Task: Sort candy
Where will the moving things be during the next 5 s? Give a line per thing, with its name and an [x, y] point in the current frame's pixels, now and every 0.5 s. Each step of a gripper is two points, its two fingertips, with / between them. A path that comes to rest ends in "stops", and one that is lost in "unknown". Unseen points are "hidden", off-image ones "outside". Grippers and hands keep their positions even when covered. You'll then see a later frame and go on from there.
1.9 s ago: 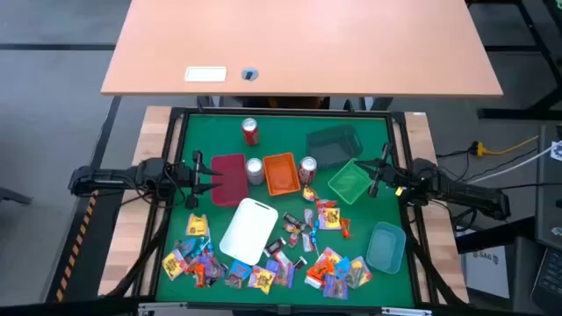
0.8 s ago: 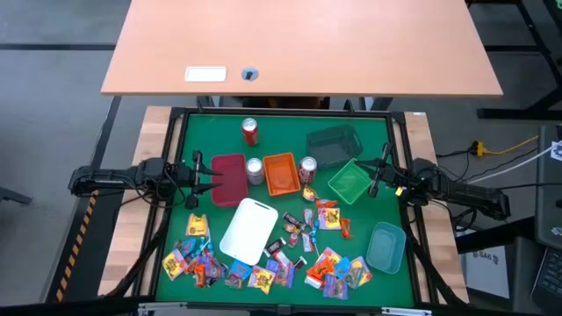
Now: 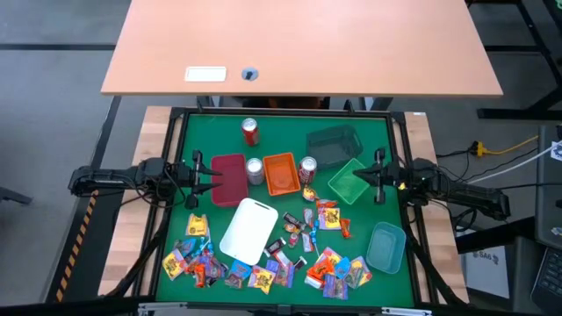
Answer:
robot's right gripper: [353, 173]/[353, 173] [368, 169]/[366, 167] [377, 175]/[369, 164] [349, 192]/[346, 186] [334, 233]/[337, 227] [345, 238]/[353, 233] [344, 239]/[353, 234] [343, 239]/[350, 234] [349, 238]/[349, 238] [353, 233]/[354, 232] [351, 187]/[352, 186]

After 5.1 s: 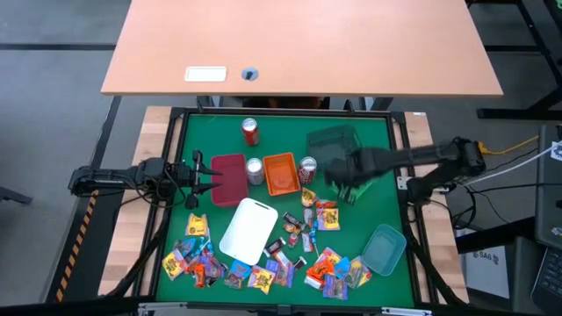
orange candy bar: hidden [329, 147] [332, 155] [335, 155] [335, 155] [335, 155] [335, 155] [335, 155] [337, 155] hidden [337, 155]
yellow candy packet: [197, 225] [197, 225] [197, 225] [197, 225] [197, 225] [197, 225] [197, 227] [197, 229] [205, 230] [226, 206] [234, 183]
robot's left gripper: [223, 176]/[222, 184] [223, 176]/[222, 184] [219, 172]/[218, 179] [214, 197]/[213, 202] [202, 220]/[204, 224] [199, 219]/[203, 223] [198, 221]/[201, 224] [200, 226]/[200, 226] [210, 226]/[210, 226] [233, 202]/[233, 202] [236, 176]/[236, 176]
robot's right gripper: [349, 177]/[349, 175] [340, 150]/[341, 148] [339, 152]/[343, 144] [339, 153]/[344, 143] [339, 153]/[344, 143] [339, 153]/[344, 143] [339, 153]/[344, 143] [340, 156]/[345, 147] [348, 173]/[351, 163] [339, 197]/[339, 186] [335, 214]/[334, 202]

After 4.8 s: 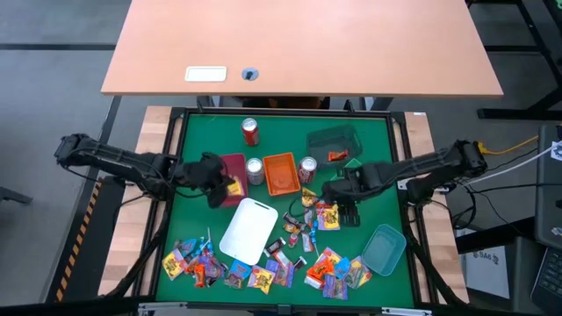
robot's left gripper: [236, 181]/[236, 181] [235, 174]/[235, 174] [231, 170]/[234, 175] [231, 170]/[234, 176] [231, 170]/[234, 176] [232, 170]/[234, 176] [232, 170]/[234, 175] [232, 170]/[234, 175] [232, 170]/[234, 175] [233, 182]/[235, 188] [217, 217]/[218, 221]
robot's right gripper: [339, 209]/[338, 197] [329, 214]/[328, 202] [329, 214]/[329, 202] [327, 207]/[327, 195] [327, 209]/[327, 198] [332, 208]/[332, 199] [332, 206]/[332, 204] [330, 206]/[330, 205] [337, 193]/[336, 191] [341, 159]/[341, 158] [345, 153]/[346, 151]

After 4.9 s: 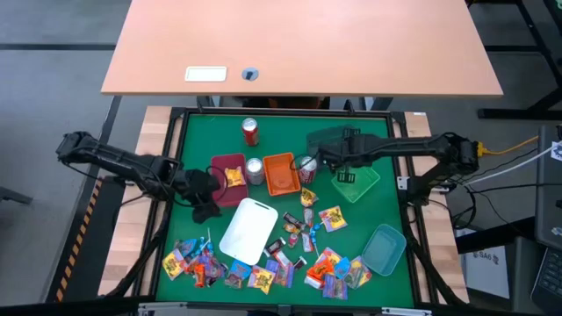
blue candy packet: [185, 248] [185, 248] [185, 248] hidden hidden hidden hidden hidden hidden hidden [248, 228]
robot's left gripper: [220, 213]/[221, 217] [209, 229]/[210, 234] [191, 238]/[193, 242] [184, 245]/[186, 251] [182, 246]/[185, 251] [189, 242]/[192, 247] [188, 244]/[191, 249] [189, 249]/[189, 249] [199, 244]/[199, 244] [215, 243]/[215, 243] [247, 223]/[247, 223]
robot's right gripper: [345, 154]/[345, 153] [348, 147]/[348, 146] [346, 151]/[347, 150] [346, 151]/[347, 146] [346, 151]/[349, 141] [345, 152]/[348, 142] [344, 152]/[347, 142] [344, 152]/[347, 142] [347, 153]/[349, 143] [354, 154]/[356, 144] [353, 170]/[356, 160]

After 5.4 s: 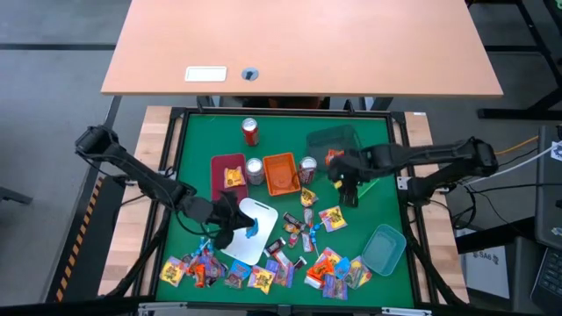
yellow and pink candy packet: [333, 219] [333, 219] [333, 219] [333, 219] [332, 220] [330, 224] [309, 216] [279, 195] [251, 170] [236, 167] [233, 170]
robot's left gripper: [256, 224]/[256, 224] [257, 219]/[257, 226] [257, 219]/[256, 226] [257, 219]/[256, 227] [257, 220]/[256, 227] [257, 220]/[256, 227] [257, 218]/[256, 225] [247, 236]/[246, 242] [244, 240]/[242, 246] stops
robot's right gripper: [338, 190]/[339, 179] [339, 219]/[339, 208] [340, 227]/[341, 217] [340, 226]/[341, 216] [340, 224]/[341, 220] [342, 224]/[342, 223] [319, 216]/[319, 215] [279, 193]/[279, 193] [252, 171]/[252, 170] [238, 172]/[238, 172] [238, 172]/[238, 171]

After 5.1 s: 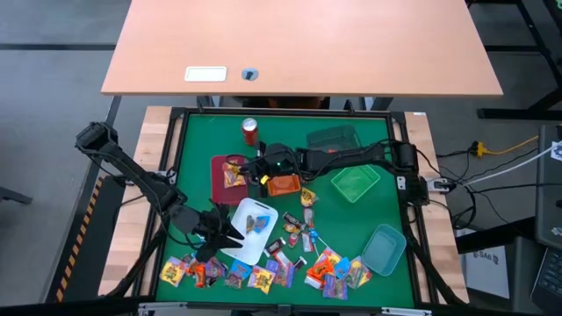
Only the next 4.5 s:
yellow and pink candy packet: [233, 170] [232, 189] [232, 189] [232, 189] [232, 189] [232, 189] [232, 189] [232, 189] [232, 189] hidden
blue lollipop: hidden hidden hidden hidden hidden hidden hidden [213, 246] [230, 224] [263, 183]
robot's left gripper: [244, 240]/[242, 246] [226, 263]/[225, 267] [204, 264]/[207, 268] [206, 241]/[210, 245] [208, 240]/[212, 244] [210, 243]/[210, 244] [206, 247]/[206, 247] [212, 242]/[212, 242] [237, 219]/[237, 219] [264, 173]/[264, 173]
robot's right gripper: [238, 173]/[238, 171] [240, 178]/[240, 167] [260, 176]/[260, 166] [288, 177]/[287, 166] [301, 185]/[300, 175] [314, 192]/[312, 180] [331, 198]/[330, 187] [342, 200]/[343, 190] [335, 210]/[335, 200] [330, 211]/[330, 201]

